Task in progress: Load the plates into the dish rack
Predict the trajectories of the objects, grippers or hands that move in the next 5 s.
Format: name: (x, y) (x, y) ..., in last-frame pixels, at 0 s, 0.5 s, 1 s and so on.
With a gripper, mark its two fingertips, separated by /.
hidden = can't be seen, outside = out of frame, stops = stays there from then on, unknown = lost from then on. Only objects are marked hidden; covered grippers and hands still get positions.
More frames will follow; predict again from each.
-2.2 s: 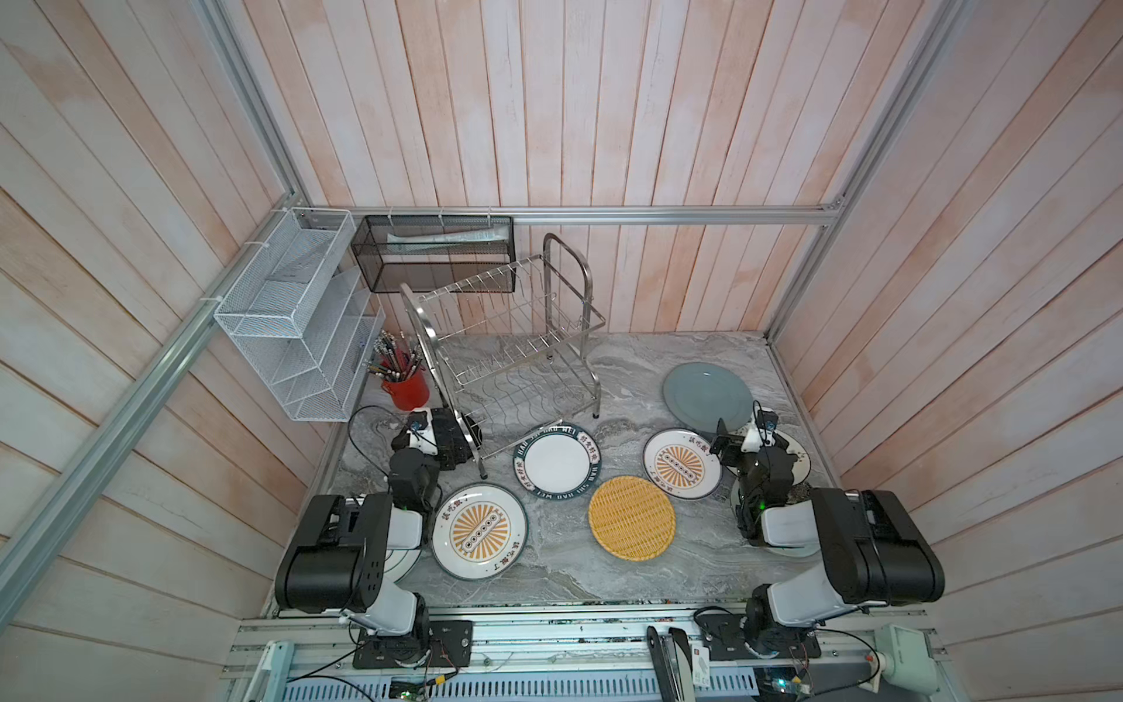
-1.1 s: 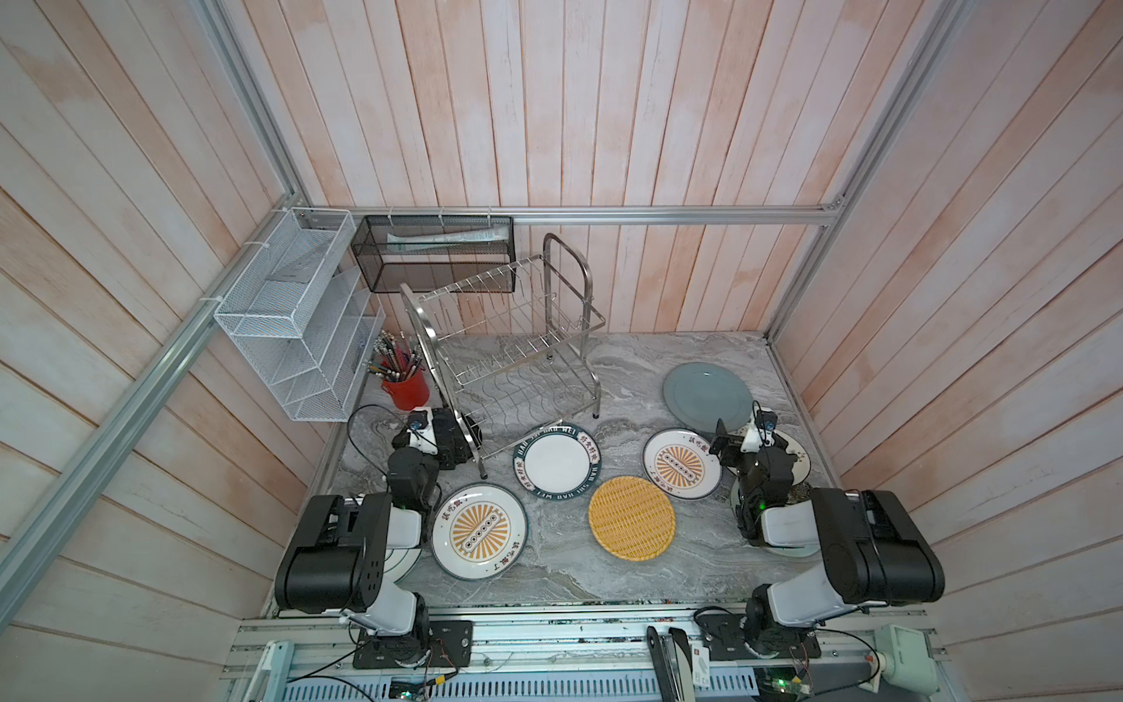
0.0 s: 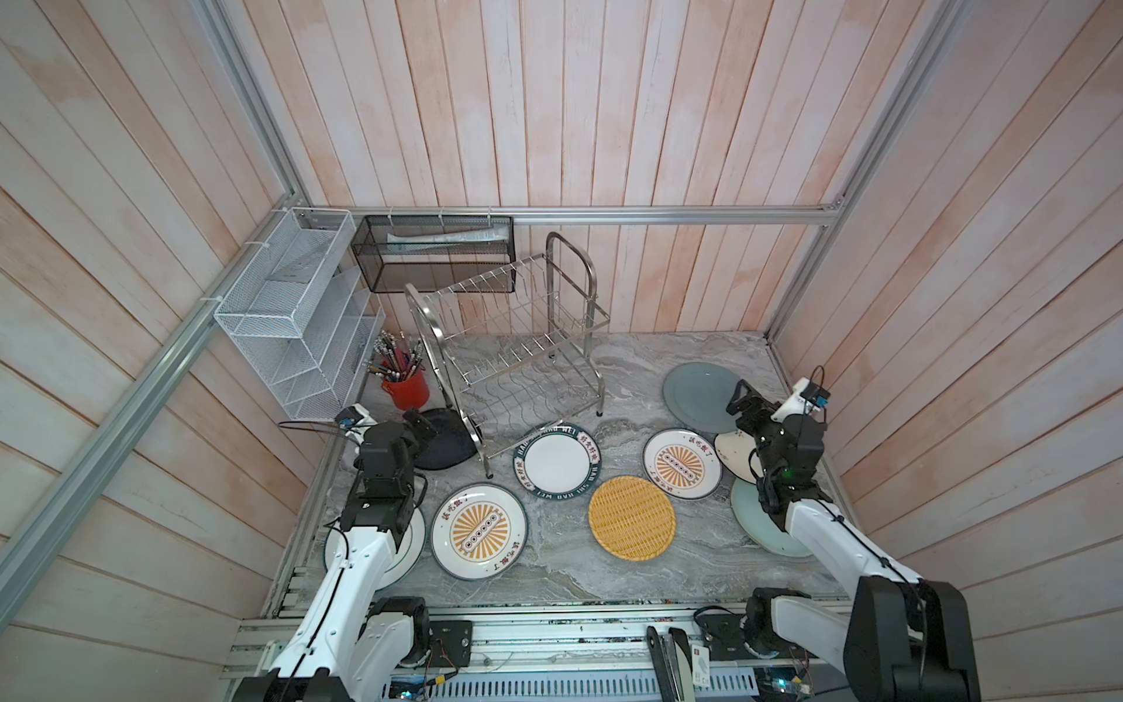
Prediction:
metal wire dish rack: (512, 349) (512, 349) (512, 349) (520, 350) (550, 347) (593, 341) (612, 335) (614, 329) (606, 328) stops
robot's left gripper: (381, 441)/(416, 410) (427, 459)/(455, 432) (439, 449)/(458, 420) (450, 439)/(461, 411) (474, 416)/(486, 390) (505, 394)/(519, 371) (515, 379)/(530, 356) (459, 375)/(477, 349) (466, 418)/(490, 398) (501, 456)/(527, 441) (518, 471)/(541, 458)
robot's right gripper: (741, 382)/(774, 403) (601, 380)/(629, 368) (586, 380)/(599, 372) (588, 377)/(592, 374) (615, 382)/(620, 380) (655, 395)/(661, 394) (672, 395)/(677, 395) (664, 391)/(670, 392) (656, 383)/(662, 383) (647, 366)/(671, 365) (666, 396)/(699, 397)

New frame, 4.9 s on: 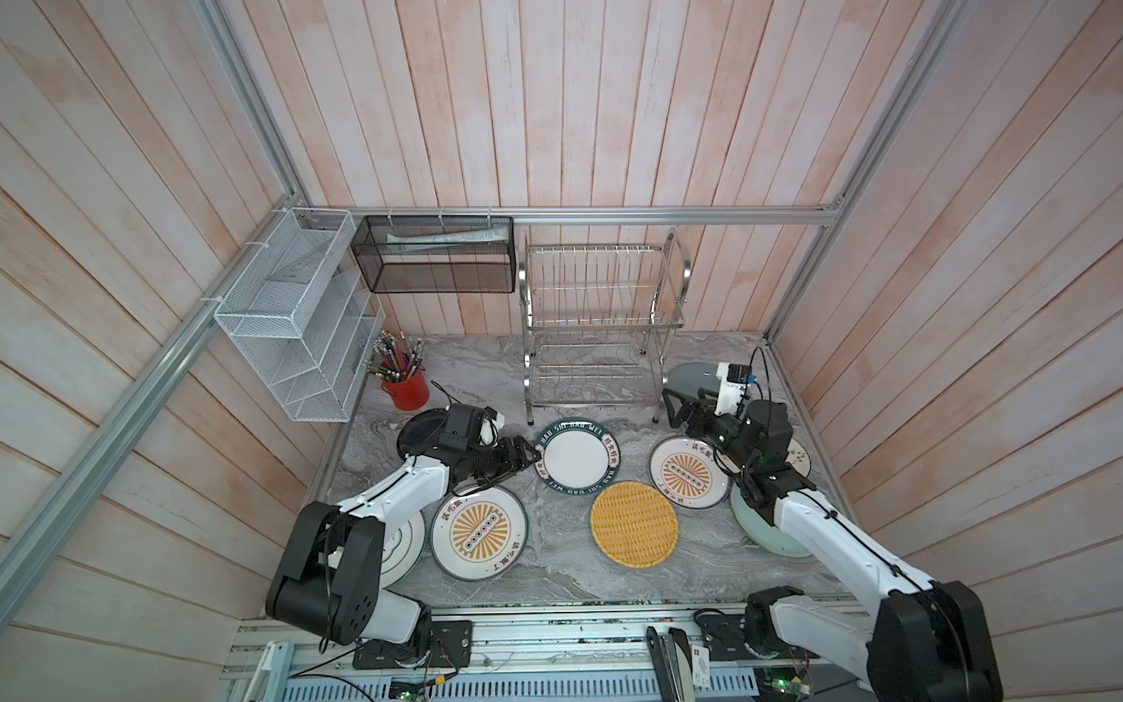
white plate with dark green rim: (576, 456) (576, 456) (576, 454) (568, 446) (545, 421) (531, 402) (530, 406) (528, 410) (535, 376) (551, 291) (564, 226)
robot's left gripper: (517, 470)/(541, 457) (530, 460)/(546, 451) (541, 452)/(544, 450) (533, 448)/(534, 447) (503, 419)/(505, 418) (492, 403)/(494, 402) (491, 404)/(493, 403) (491, 404)/(493, 403) (450, 387)/(486, 359) (414, 358)/(447, 345) (437, 393)/(471, 397)
robot's right gripper: (664, 390)/(698, 391) (663, 415)/(693, 414) (657, 420)/(685, 417) (648, 407)/(678, 406) (610, 417)/(645, 396) (553, 463)/(572, 424) (545, 450)/(552, 429) (539, 446)/(539, 444) (547, 430)/(548, 427) (554, 336)/(557, 332) (554, 253)/(557, 252)

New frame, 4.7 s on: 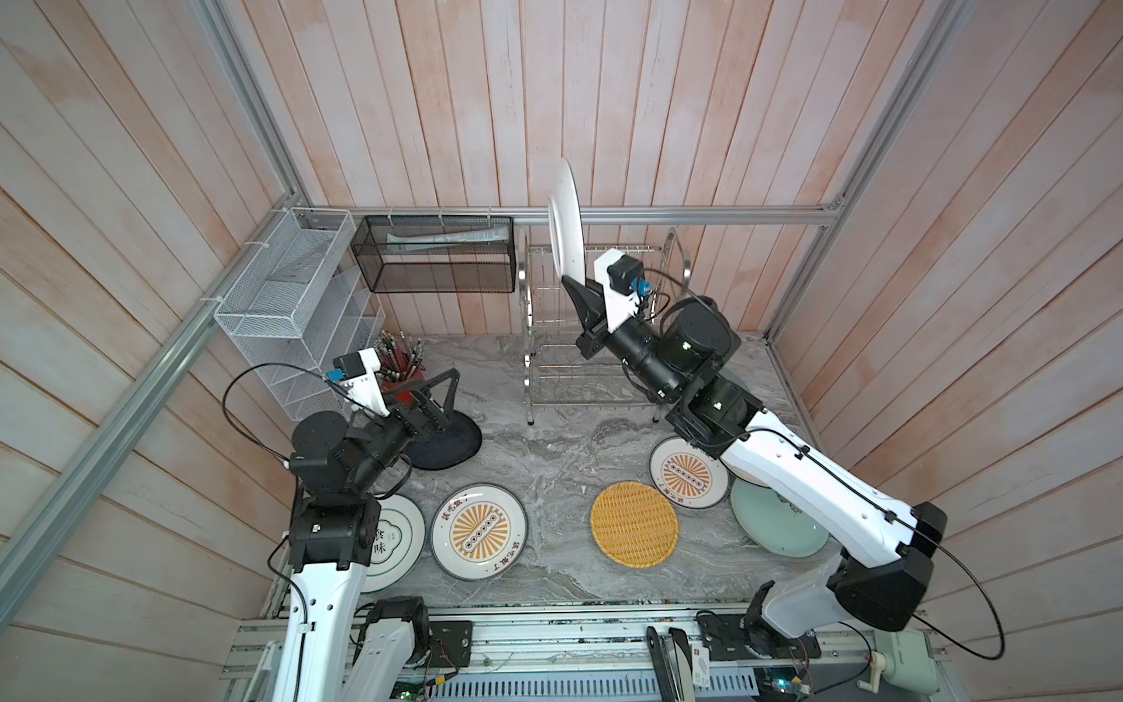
white plate with dark green rim: (567, 225) (562, 228) (558, 237) (556, 244) (554, 252) (551, 260) (545, 266) stops
robot's left gripper: (424, 378)/(456, 372) (442, 405)/(476, 412) (447, 424)/(481, 430) stops
robot's right gripper: (561, 279)/(564, 277) (551, 250)/(554, 249) (548, 254)/(551, 254) (547, 261)/(550, 261) (545, 270)/(547, 270) (540, 277)/(542, 276) (535, 280)/(545, 278) (529, 282)/(545, 279) (528, 281)/(552, 278) (523, 282)/(559, 278) (541, 271)/(583, 268)

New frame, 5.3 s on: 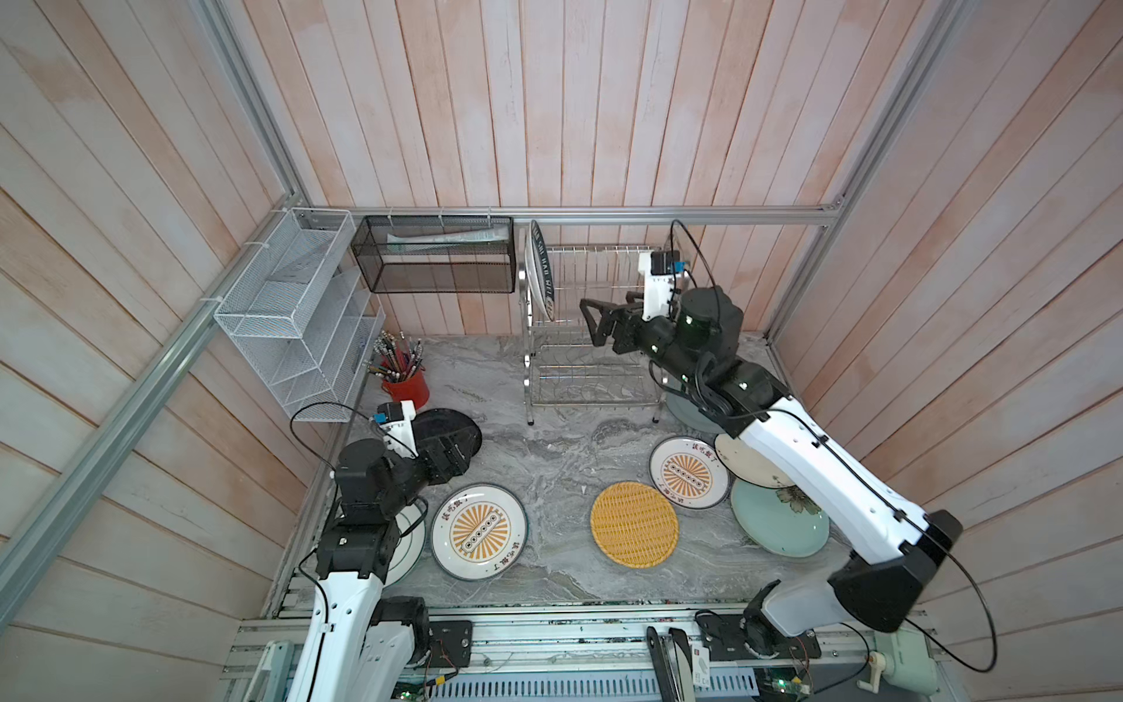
black plate: (439, 439) (439, 439) (439, 439) (440, 438) (442, 437) (470, 429) (474, 425) (478, 420) (471, 419) stops
robot's left gripper: (441, 438)/(475, 431) (422, 477)/(453, 448) (393, 472)/(419, 445) (399, 457)/(413, 439) (410, 455)/(420, 440) (449, 456)/(457, 442) (448, 449)/(453, 435) (447, 437)/(449, 433) (441, 433)/(442, 432) (424, 432)/(425, 431) (432, 436)/(432, 434)
robot's right gripper: (580, 302)/(624, 295) (616, 394)/(657, 381) (607, 424)/(642, 407) (601, 429)/(632, 411) (598, 431)/(628, 413) (596, 434)/(624, 415) (596, 435)/(623, 417) (598, 434)/(626, 417) (602, 432)/(630, 415) (585, 435)/(614, 408) (532, 481)/(545, 434)

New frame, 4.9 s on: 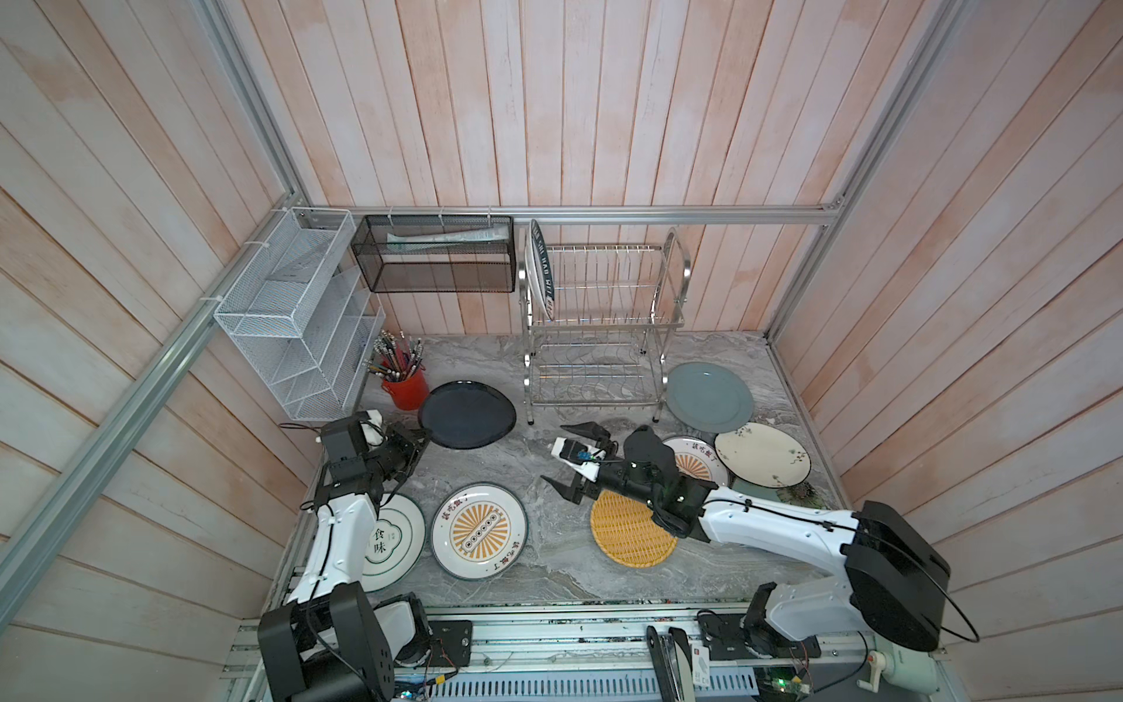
black plate: (467, 414) (474, 423) (476, 425) (477, 428) (483, 432) (507, 364) (530, 271) (585, 205) (587, 217) (580, 241) (573, 261)
robot's left gripper: (430, 433)/(431, 432) (435, 442)/(436, 440) (438, 443)/(438, 442) (438, 439)/(438, 437) (426, 432)/(437, 400) (418, 379)/(427, 363) (456, 369)/(472, 377) (512, 398)/(548, 428) (490, 392)/(535, 423) stops
robot's right gripper: (542, 477)/(561, 429) (515, 468)/(517, 436) (508, 450)/(509, 425) (499, 437)/(499, 432) (504, 441)/(504, 435) (525, 396)/(529, 389) (537, 321)/(544, 315) (577, 247)/(585, 245) (566, 267)/(573, 267) (560, 280)/(567, 280) (559, 289)/(566, 290)

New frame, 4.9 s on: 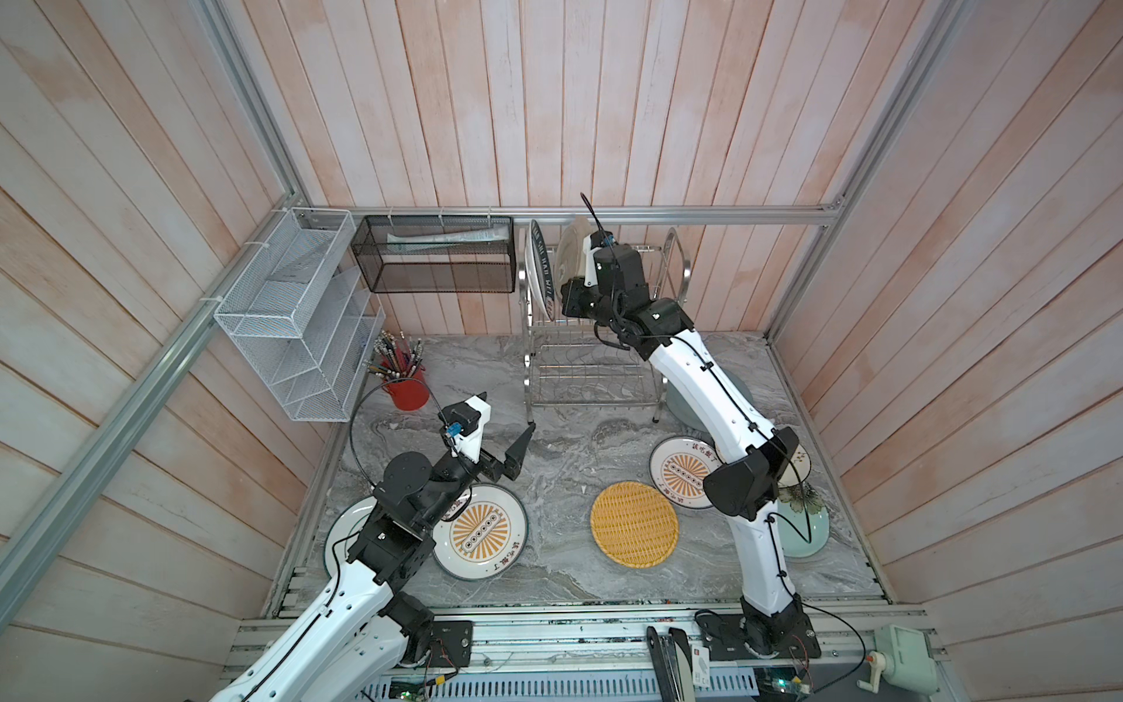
black plate: (574, 260) (572, 265) (568, 269) (563, 269) (560, 269) (555, 272) (553, 271) stops
robot's right gripper: (560, 287)/(566, 288) (559, 293)/(566, 294) (558, 294)/(565, 294) (553, 286)/(559, 287) (551, 284)/(558, 285) (546, 292)/(553, 293) (548, 294)/(555, 294) (548, 294)/(556, 295) (546, 285)/(557, 286) (540, 283)/(550, 283) (535, 284)/(546, 282)

